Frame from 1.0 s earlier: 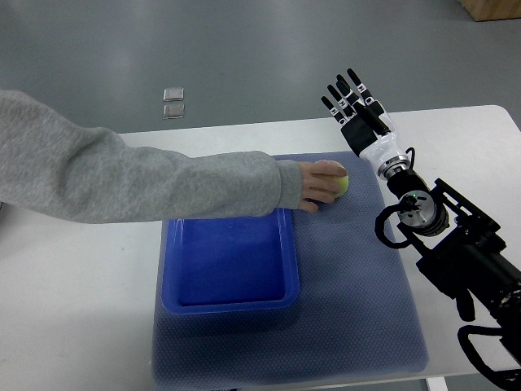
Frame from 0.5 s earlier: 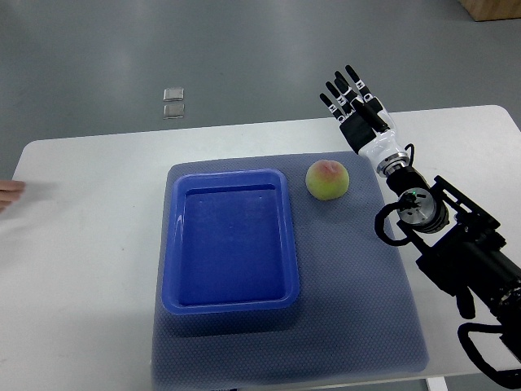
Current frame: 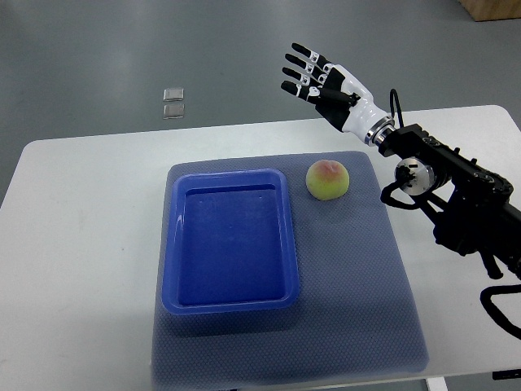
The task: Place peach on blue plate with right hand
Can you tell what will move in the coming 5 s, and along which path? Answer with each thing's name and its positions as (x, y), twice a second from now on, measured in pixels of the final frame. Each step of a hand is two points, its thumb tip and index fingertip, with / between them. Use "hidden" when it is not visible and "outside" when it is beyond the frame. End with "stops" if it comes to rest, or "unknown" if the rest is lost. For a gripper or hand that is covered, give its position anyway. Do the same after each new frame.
yellow-red peach: (327, 180) (327, 180) (327, 180) (327, 180) (326, 154) (325, 86) (269, 89) (235, 164) (226, 203) (223, 228) (224, 245)
black and white robot hand: (313, 92)/(294, 46) (333, 137)/(296, 97) (348, 161)/(311, 127) (342, 191)/(308, 157) (336, 174)/(303, 141) (335, 109)/(302, 79) (283, 114)/(245, 85) (244, 186)/(212, 159) (234, 224)/(204, 198) (235, 240)/(200, 210) (228, 227)/(185, 185)

